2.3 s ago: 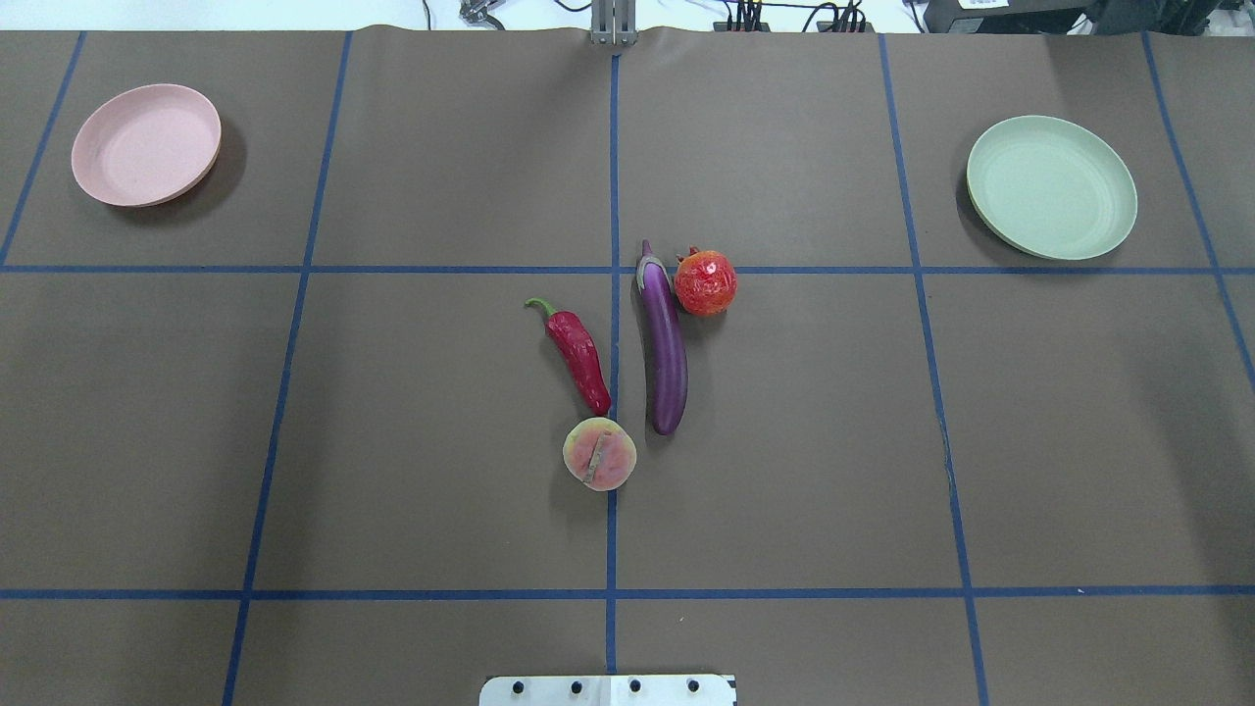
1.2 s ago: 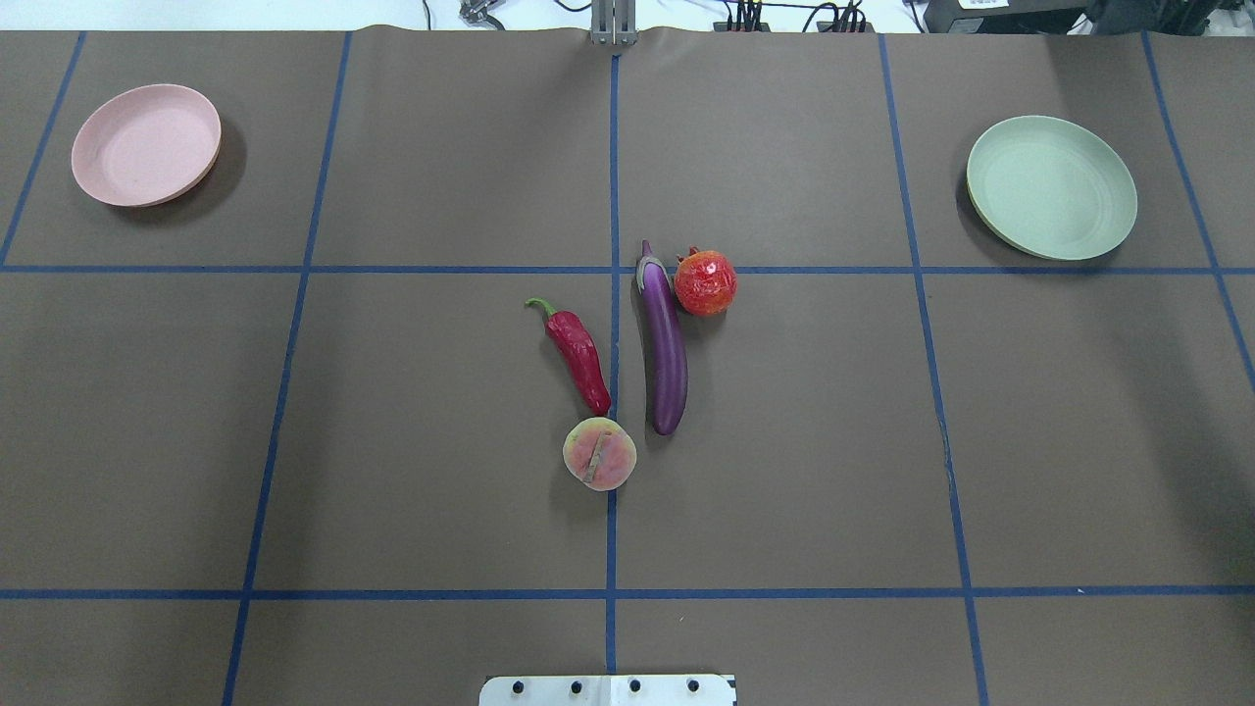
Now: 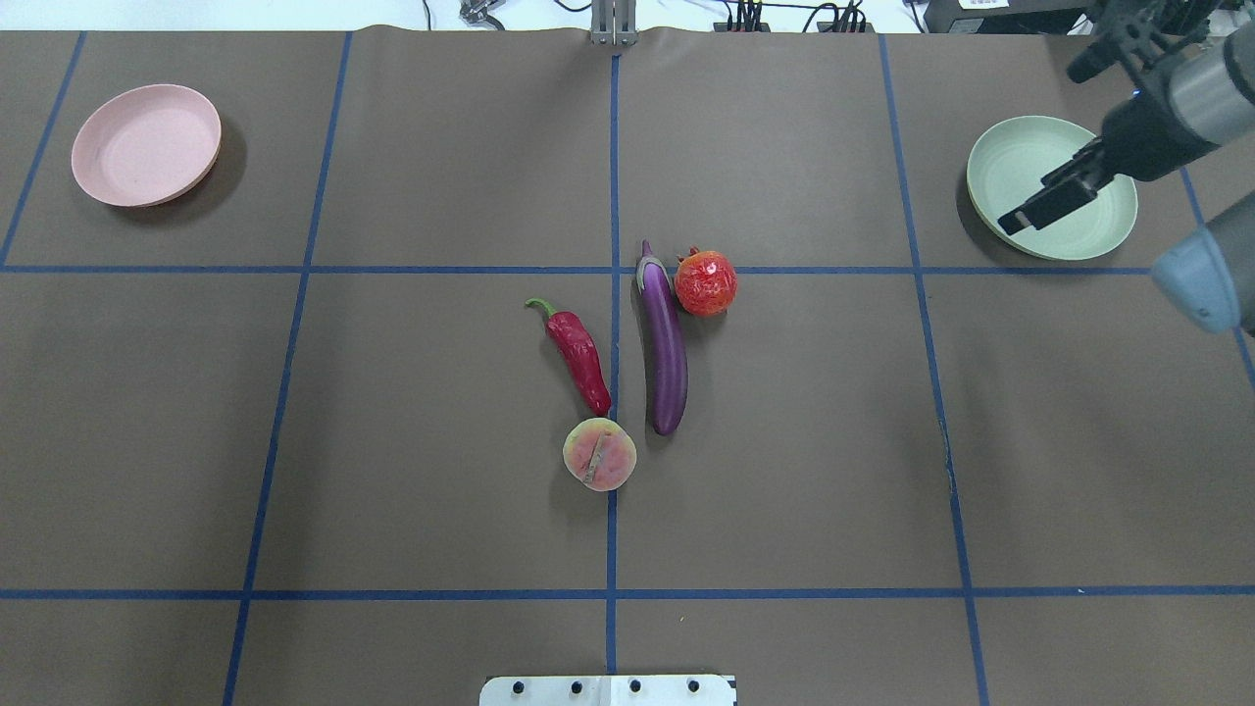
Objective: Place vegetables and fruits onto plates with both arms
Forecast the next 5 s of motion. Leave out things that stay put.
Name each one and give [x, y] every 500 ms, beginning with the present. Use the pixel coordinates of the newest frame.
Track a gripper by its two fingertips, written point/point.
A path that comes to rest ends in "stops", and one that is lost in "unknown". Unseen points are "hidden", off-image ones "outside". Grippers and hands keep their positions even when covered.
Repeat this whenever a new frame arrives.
red pomegranate: [704, 282] [704, 282] [704, 282] [704, 282] [704, 282] [704, 282] [705, 272] [767, 216] [925, 165] [1059, 171] [1043, 190]
robot's right gripper: [1002, 229]/[1041, 191] [795, 255]/[849, 221] [690, 284]/[752, 251] [670, 290]/[731, 256] [669, 294]/[729, 258] [680, 300]/[736, 263] [682, 296]/[729, 265] [731, 232]/[780, 204] [911, 176]/[954, 146] [1039, 188]/[1076, 160] [1037, 181]/[1083, 151]

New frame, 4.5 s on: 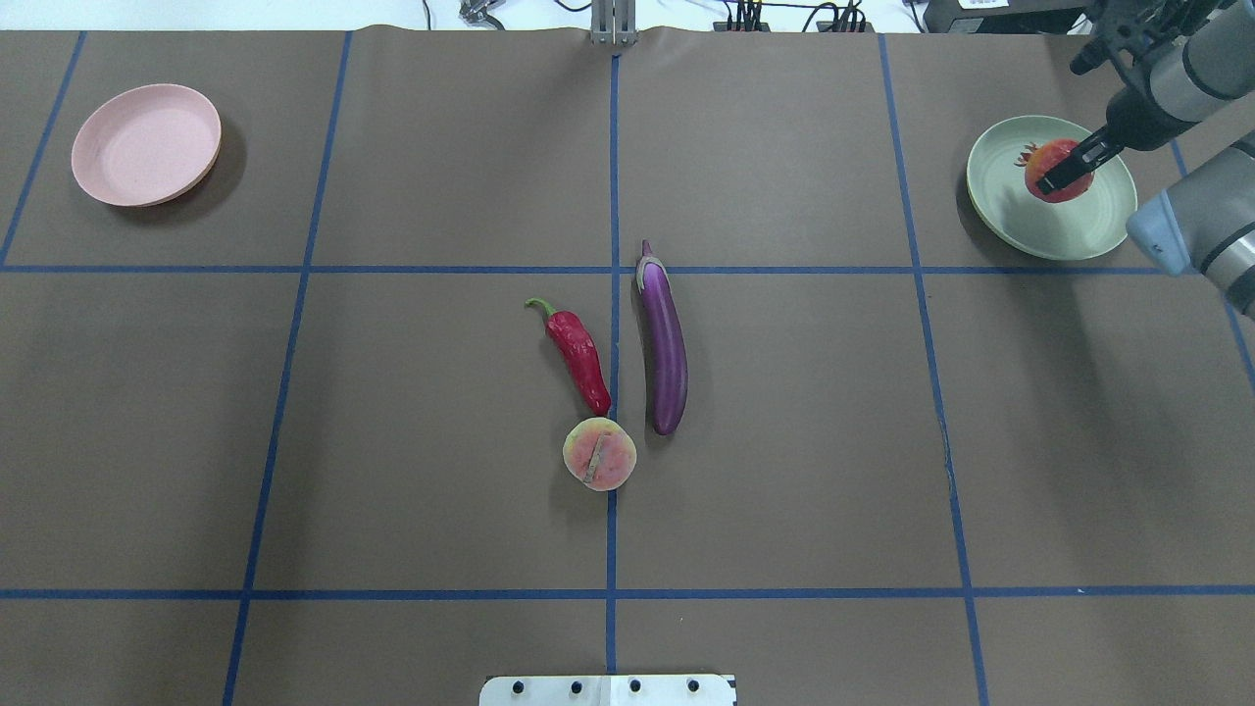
red pomegranate: [1059, 171] [1043, 190] [1010, 192] stops
pink and yellow peach: [598, 453] [598, 453] [598, 453] [598, 453] [598, 453] [598, 453] hidden hidden hidden [624, 339] [742, 226]
robot's right gripper: [1039, 188]/[1076, 160] [1037, 181]/[1083, 151] [906, 159]/[965, 146] [708, 269]/[784, 258] [599, 387]/[680, 375] [544, 428]/[623, 417] [550, 444]/[626, 431] [559, 452]/[633, 438] [563, 456]/[633, 441] [564, 399]/[633, 386] [683, 226]/[752, 207]

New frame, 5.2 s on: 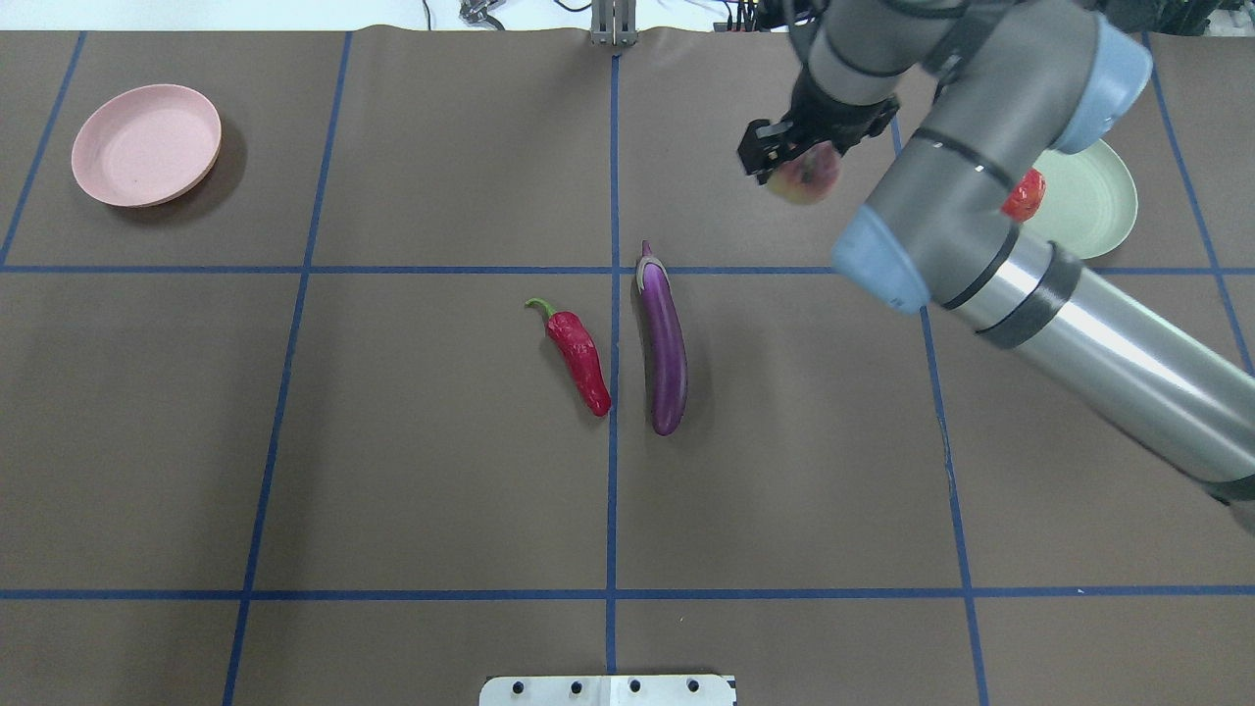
pink and yellow peach: [802, 169] [996, 102] [1073, 147] [1095, 188] [1105, 203] stops
robot's left gripper: outside outside outside outside outside outside outside outside [67, 226]/[144, 208] [347, 288]/[418, 269] [520, 336]/[587, 311]
robot's right gripper: [757, 180]/[824, 159] [954, 115]/[1007, 90] [1038, 156]/[1083, 134] [1066, 189]/[1117, 167] [1067, 161]/[1122, 143] [1185, 148]/[1251, 132] outside outside outside stops

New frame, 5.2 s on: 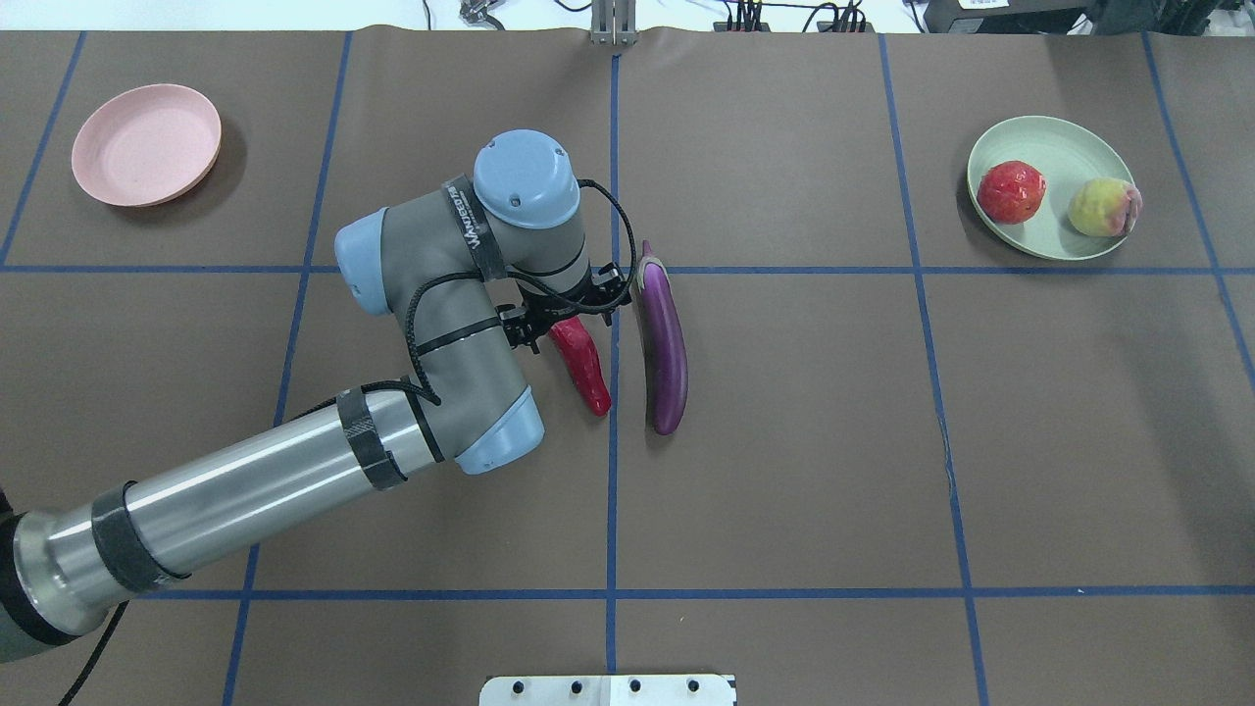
red chili pepper: [577, 357] [573, 350] [561, 329] [427, 193] [333, 149] [259, 151] [185, 154] [161, 155] stops
robot's left gripper: [537, 348]/[603, 323] [552, 364]/[603, 346] [546, 330]/[571, 323] [440, 200]/[468, 201] [249, 122]/[273, 132] [141, 132]/[163, 144] [128, 115]/[186, 136] [293, 170]/[359, 172] [524, 272]/[592, 259] [628, 354]/[699, 341] [643, 387]/[707, 377]

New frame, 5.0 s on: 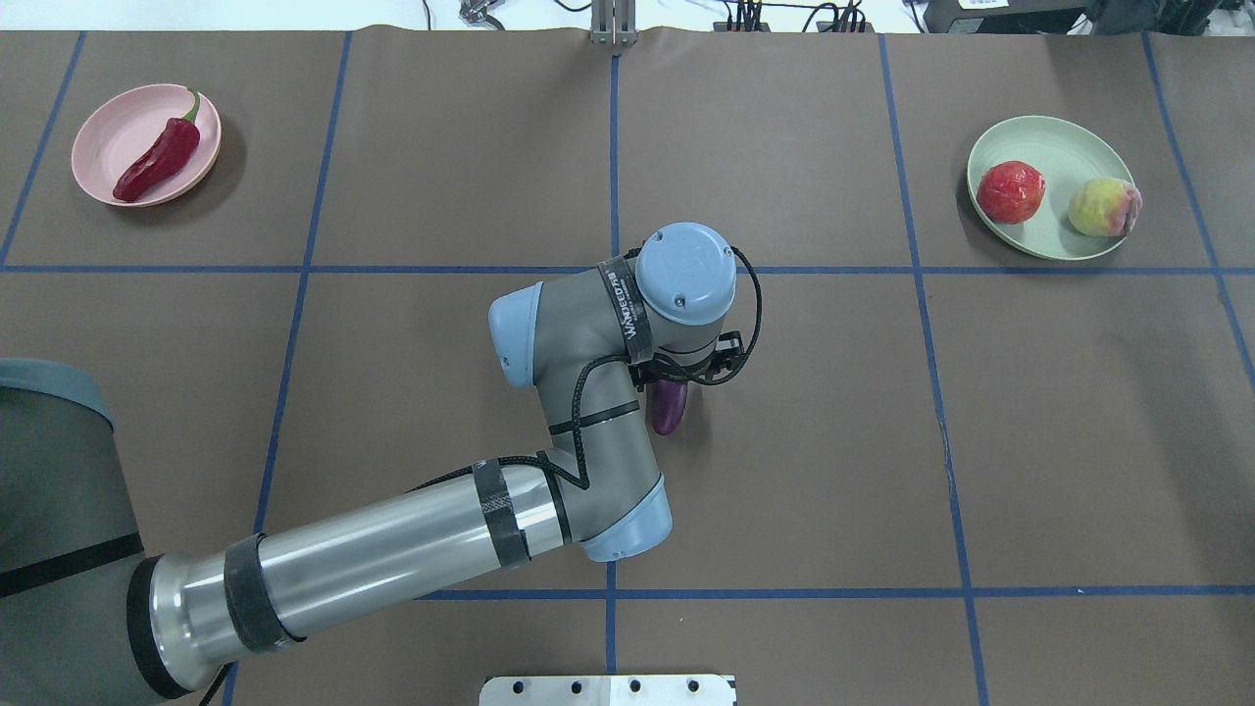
purple eggplant: [665, 343] [666, 339] [644, 291] [525, 194] [310, 133] [96, 73] [120, 101] [153, 122] stops
robot's left gripper: [643, 387]/[707, 377] [648, 391]/[700, 383] [650, 349]/[682, 344] [524, 229]/[556, 227] [264, 138]/[290, 147] [65, 111]/[88, 126] [97, 144]/[120, 157] [101, 137]/[154, 164] [49, 127]/[110, 152] outside outside

